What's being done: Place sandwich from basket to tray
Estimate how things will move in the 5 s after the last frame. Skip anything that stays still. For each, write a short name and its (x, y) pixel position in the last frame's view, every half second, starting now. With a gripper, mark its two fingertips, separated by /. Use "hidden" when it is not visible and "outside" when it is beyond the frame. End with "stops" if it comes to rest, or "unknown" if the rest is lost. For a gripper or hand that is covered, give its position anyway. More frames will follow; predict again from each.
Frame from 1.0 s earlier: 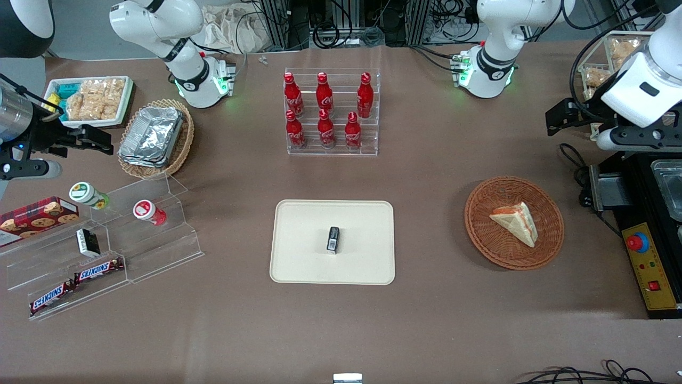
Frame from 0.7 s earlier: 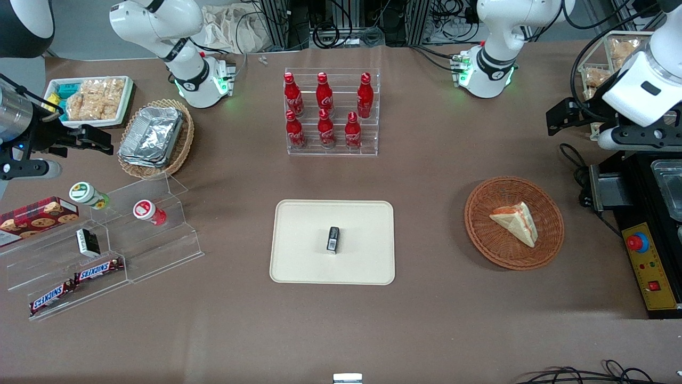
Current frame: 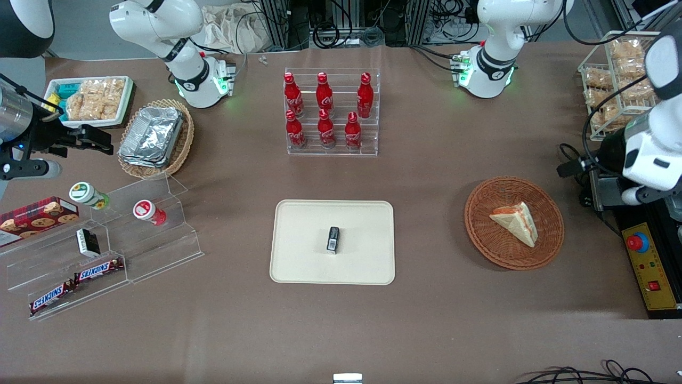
wrapped triangular sandwich: (517, 222) (517, 222) (517, 222) (518, 222) (520, 214) (496, 202) (430, 215) (388, 231) (381, 238) stops
gripper: (562, 178)/(597, 165) (531, 211)/(552, 189) (514, 228)/(532, 206) (512, 225)/(525, 209) (528, 215)/(535, 208) (497, 185)/(504, 185) (431, 192)/(438, 194) (387, 216)/(393, 217) (379, 232)/(386, 232) (369, 234)/(394, 234) (406, 219)/(441, 217)

